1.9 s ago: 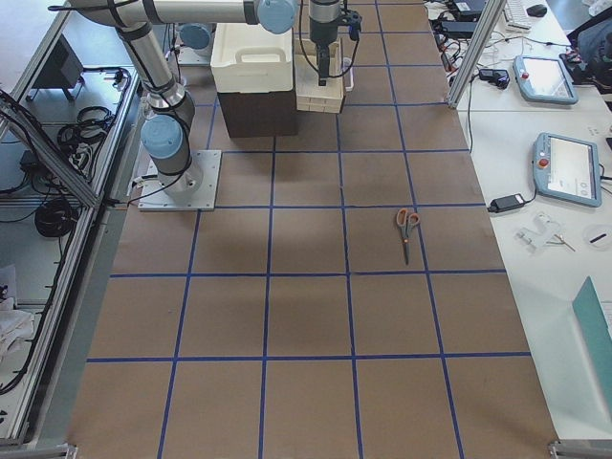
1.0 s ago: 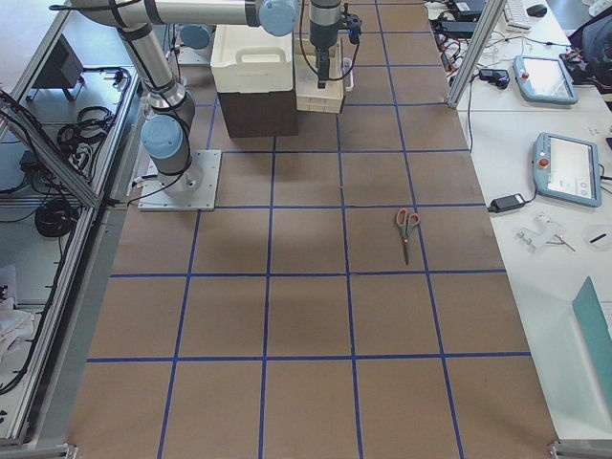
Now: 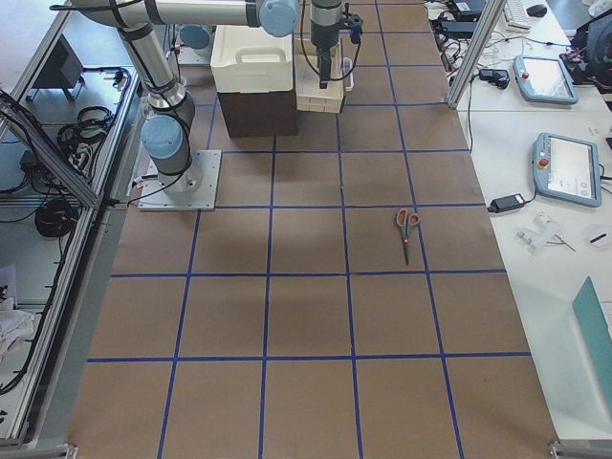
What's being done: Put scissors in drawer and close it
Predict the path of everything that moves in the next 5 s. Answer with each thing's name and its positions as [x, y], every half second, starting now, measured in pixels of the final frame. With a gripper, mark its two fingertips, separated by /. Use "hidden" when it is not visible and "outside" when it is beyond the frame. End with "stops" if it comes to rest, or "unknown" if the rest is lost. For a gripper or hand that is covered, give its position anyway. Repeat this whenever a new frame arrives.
robot's right gripper: [321, 69]/[323, 88] [321, 72]/[327, 91] [327, 96]/[345, 113] [341, 123]/[367, 133] [352, 146]/[378, 156] [361, 177]/[388, 183] [377, 208]/[406, 209] [382, 224]/[410, 226] [386, 234]/[409, 233] [386, 237]/[412, 237] [387, 239]/[410, 239]

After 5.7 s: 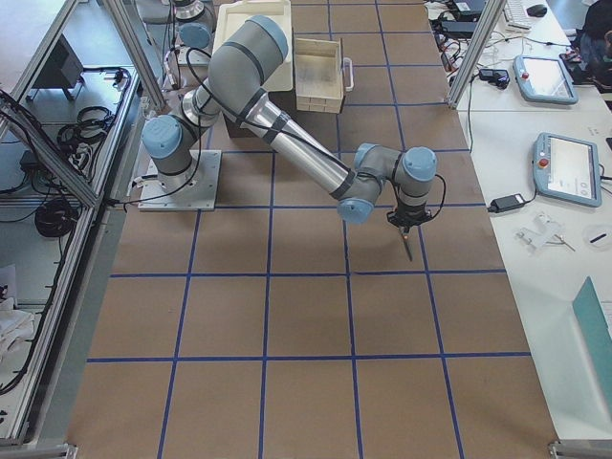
orange-handled scissors: [405, 231] [405, 231] [405, 231] [405, 231] [405, 231] [404, 231] [400, 213] [393, 181] [386, 148] [370, 115] [352, 81]
robot's right gripper: [406, 229]/[406, 229] [406, 227]/[410, 226] [398, 232]/[421, 227] [393, 233]/[419, 227] [391, 232]/[414, 228] [395, 233]/[409, 230] [398, 227]/[406, 225] [394, 203]/[403, 202] [383, 152]/[392, 151] [366, 100]/[375, 101] [347, 67]/[355, 67]

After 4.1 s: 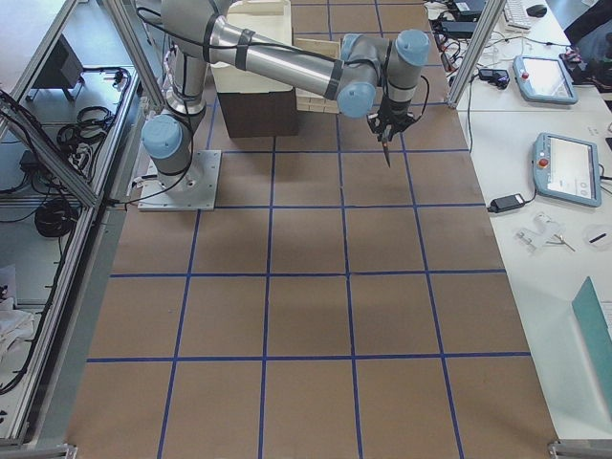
orange-handled scissors: [384, 142] [366, 108] [348, 74] [336, 60] [330, 64] [324, 70] [321, 77] stops
robot's right gripper: [380, 140]/[389, 140] [362, 92]/[371, 93] [343, 64]/[351, 64] [332, 62]/[339, 62] [326, 62]/[334, 62] [319, 66]/[327, 66] [316, 67]/[329, 67] [321, 62]/[337, 63] [347, 54]/[362, 61] [356, 69]/[370, 84] [355, 82]/[364, 101]

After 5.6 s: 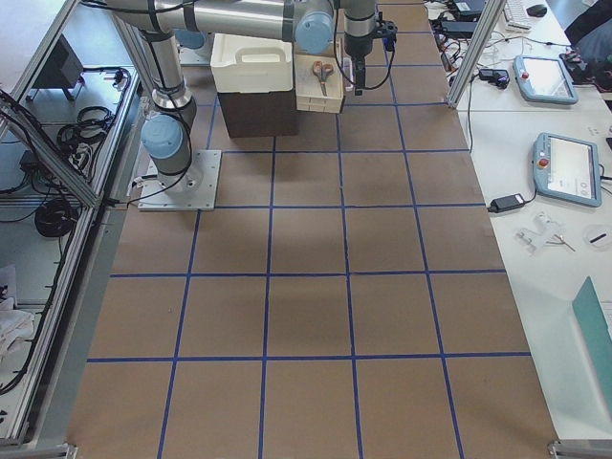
robot's left gripper: outside [360, 10]/[360, 22] [366, 24]/[367, 38] [366, 31]/[367, 46] [362, 42]/[363, 57] [361, 49]/[362, 64] [364, 58]/[365, 73] [359, 61]/[360, 76] [356, 62]/[357, 76] [355, 60]/[355, 75] [352, 61]/[352, 75]
robot's right gripper: [356, 75]/[359, 95] [349, 69]/[348, 90] [340, 70]/[339, 90] [336, 66]/[335, 86] stops

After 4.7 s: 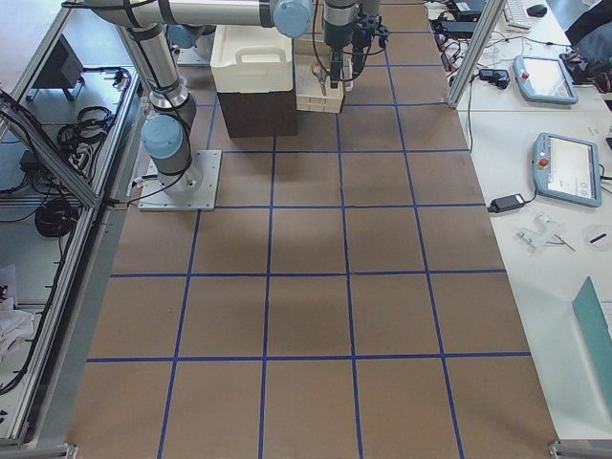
orange-handled scissors: [322, 77] [317, 76] [312, 75] [307, 74] [300, 74] [295, 74] hidden hidden hidden hidden hidden
wooden drawer with white handle: [320, 76] [316, 75] [313, 74] [308, 73] [301, 73] [294, 73] [287, 73] [282, 73] [279, 73] stops
robot's left gripper: [354, 61]/[354, 75] [351, 60]/[351, 75] [346, 56]/[346, 71] [340, 55]/[340, 70] [333, 53]/[333, 68] [328, 50]/[327, 64] [322, 49]/[321, 64] [318, 49]/[316, 64] [313, 52]/[311, 67] stops

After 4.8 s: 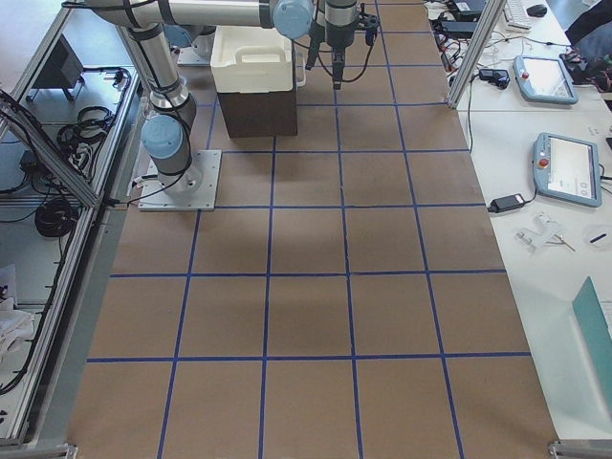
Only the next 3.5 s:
robot's left gripper: [310, 53]/[307, 68] [309, 52]/[306, 66] [327, 33]/[324, 47] outside/[339, 2] outside outside stops

